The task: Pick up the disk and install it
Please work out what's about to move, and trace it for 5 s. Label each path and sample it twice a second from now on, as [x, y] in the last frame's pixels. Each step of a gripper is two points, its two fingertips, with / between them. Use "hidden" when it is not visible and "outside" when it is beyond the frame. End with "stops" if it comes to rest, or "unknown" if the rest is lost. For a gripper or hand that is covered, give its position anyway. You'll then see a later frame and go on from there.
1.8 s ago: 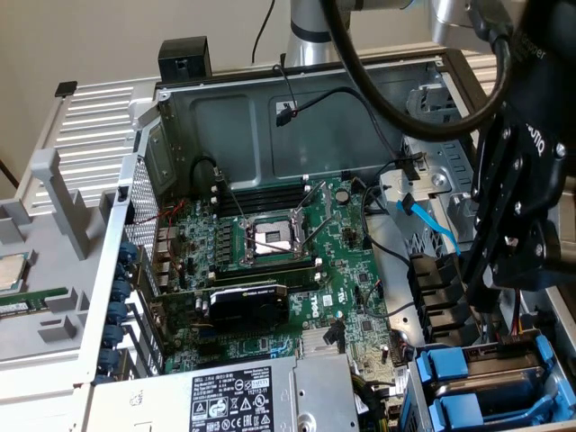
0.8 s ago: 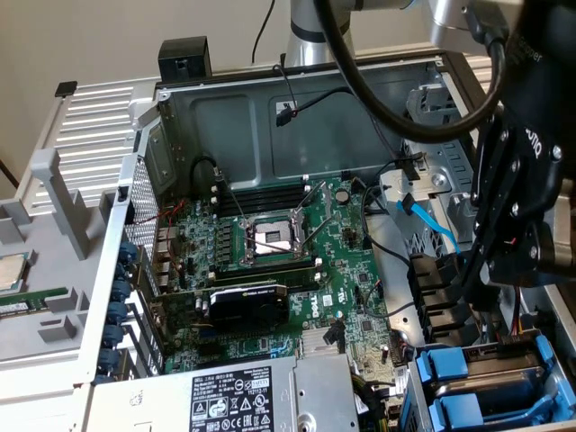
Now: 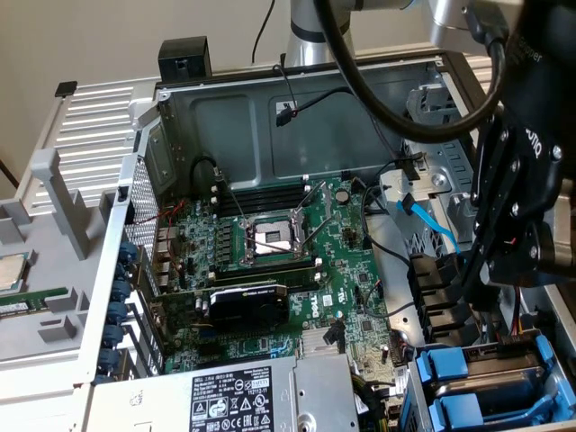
black robot gripper: [472, 299]/[478, 309] [474, 297]/[480, 306] [476, 292]/[482, 302] [477, 290]/[483, 300] [479, 291]/[485, 301] [481, 295]/[487, 305] [483, 297]/[488, 307] [483, 298]/[488, 308] [483, 299]/[489, 309] [483, 298]/[489, 308] [483, 303]/[489, 313]

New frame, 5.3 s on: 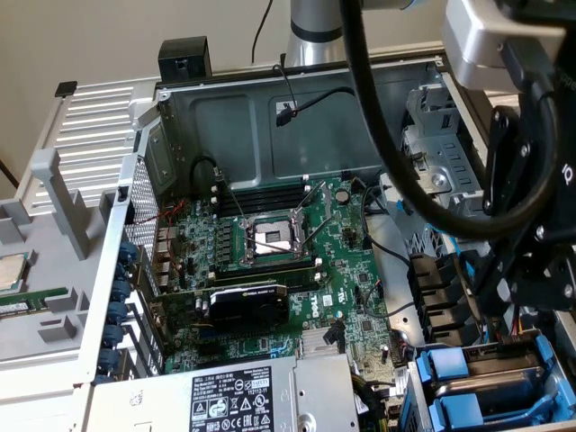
black robot gripper: [483, 306]/[489, 317] [484, 314]/[489, 325] [484, 320]/[490, 331] [485, 323]/[490, 334] [485, 325]/[491, 336] [485, 326]/[491, 337] [486, 327]/[491, 338] [485, 329]/[491, 339] [485, 330]/[490, 341] stops

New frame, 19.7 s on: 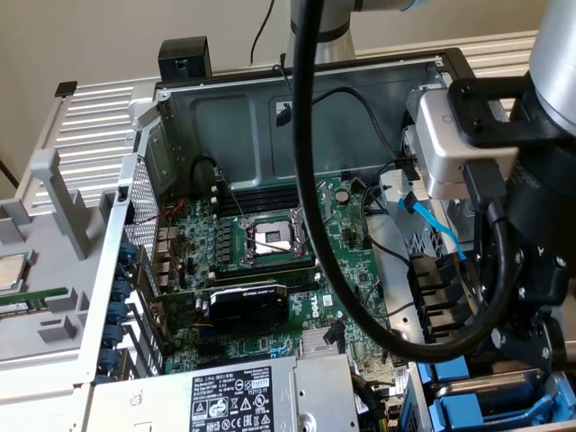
black robot gripper: [478, 342]/[483, 353] [478, 343]/[483, 353] [477, 343]/[483, 354] [477, 344]/[482, 355] [477, 344]/[482, 355] [477, 344]/[482, 355] [477, 344]/[482, 355] [477, 344]/[482, 355] [472, 335]/[485, 361] [468, 327]/[487, 363] [467, 322]/[488, 362]

